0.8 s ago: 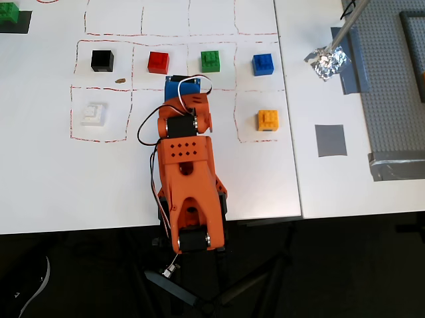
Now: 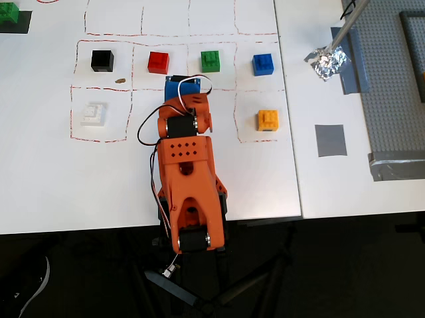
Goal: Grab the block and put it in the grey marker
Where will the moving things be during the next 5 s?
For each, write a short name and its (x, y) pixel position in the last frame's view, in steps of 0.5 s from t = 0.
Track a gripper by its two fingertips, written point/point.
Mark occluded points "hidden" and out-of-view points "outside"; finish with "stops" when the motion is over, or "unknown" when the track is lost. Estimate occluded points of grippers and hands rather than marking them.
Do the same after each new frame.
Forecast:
gripper: (179, 81)/(179, 81) (179, 81)/(179, 81) (179, 81)/(179, 81) (186, 88)/(186, 88) (201, 69)/(205, 69) (211, 69)/(242, 66) (203, 72)/(237, 68) (203, 78)/(237, 75) (207, 74)/(224, 71) (206, 77)/(223, 73) (225, 90)/(244, 86)

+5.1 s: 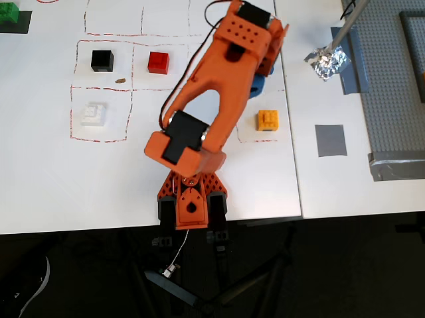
gripper: (236, 96)/(255, 93) (306, 119)/(326, 118) (330, 148)/(349, 148) (327, 150)/(346, 150) (322, 151)/(359, 152) (276, 126)/(292, 124) (209, 78)/(209, 78) (197, 35)/(197, 35) (183, 81)/(183, 81) (184, 84)/(184, 84) (184, 85)/(184, 85)

